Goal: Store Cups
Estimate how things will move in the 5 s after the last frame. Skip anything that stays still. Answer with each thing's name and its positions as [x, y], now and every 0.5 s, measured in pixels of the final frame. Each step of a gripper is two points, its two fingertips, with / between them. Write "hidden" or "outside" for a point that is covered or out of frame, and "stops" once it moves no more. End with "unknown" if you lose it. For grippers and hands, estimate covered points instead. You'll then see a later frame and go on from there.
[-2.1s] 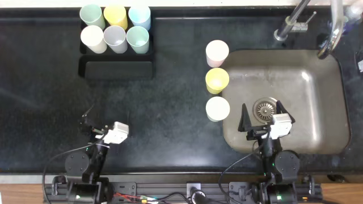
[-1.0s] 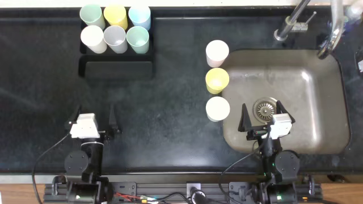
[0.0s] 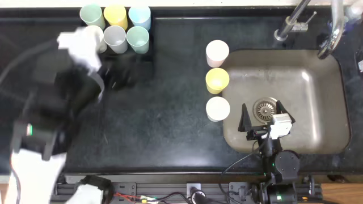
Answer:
pink cup: [217, 53] [217, 53] [217, 53] [216, 54] [217, 53] [185, 35] [115, 26] [78, 53] [86, 57] [91, 60] [90, 61]
left gripper: [109, 43]/[135, 56] [188, 31]/[202, 47] [207, 40]/[217, 55] [208, 44]/[214, 53] [209, 45]/[212, 48] [176, 28]/[179, 32] [105, 21]/[109, 24] [69, 47]/[72, 50] [77, 50]/[80, 54] [82, 53]/[85, 57] [81, 52]/[87, 58]

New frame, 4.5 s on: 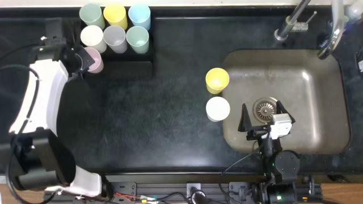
yellow cup: [217, 80] [217, 80] [217, 80] [217, 80] [217, 80] [218, 81] [219, 82] [209, 67] [145, 59] [102, 57] [110, 61]
left gripper: [82, 53]/[85, 57] [81, 52]/[87, 58] [80, 50]/[89, 60] [89, 49]/[101, 60] [152, 56]/[169, 71] [204, 70]/[215, 84] [213, 74]/[217, 79] [202, 59]/[205, 63] [138, 51]/[141, 54] [95, 50]/[98, 53] [103, 55]/[106, 58]

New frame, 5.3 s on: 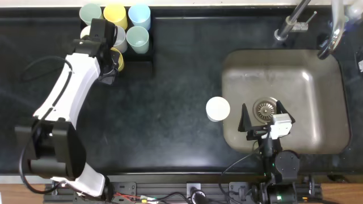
left gripper: [105, 53]/[108, 57] [103, 52]/[110, 59] [102, 51]/[111, 61] [53, 28]/[84, 28] [48, 59]/[89, 53] [75, 95]/[110, 93] [85, 103]/[116, 101] stops

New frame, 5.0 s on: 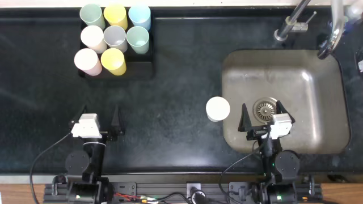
white cup: [218, 109] [218, 109] [218, 109] [218, 109] [219, 107] [193, 65] [161, 51] [142, 55] [142, 57] [142, 58] [142, 61]
right gripper: [244, 103]/[278, 100] [248, 99]/[279, 89] [240, 97]/[260, 71] [223, 105]/[232, 78] [221, 100]/[224, 91] [202, 62]/[203, 57] [168, 49]/[169, 45] [145, 51]/[146, 47] [144, 53]/[146, 49] [145, 54]/[146, 50] [145, 57]/[146, 53]

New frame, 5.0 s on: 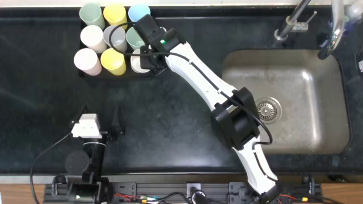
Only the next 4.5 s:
right gripper: [145, 57]/[146, 53] [142, 61]/[150, 48] [138, 53]/[149, 37] [209, 52]/[225, 25] [241, 88]/[276, 80] [242, 103]/[280, 96] [238, 105]/[272, 98] [237, 105]/[270, 99] stops

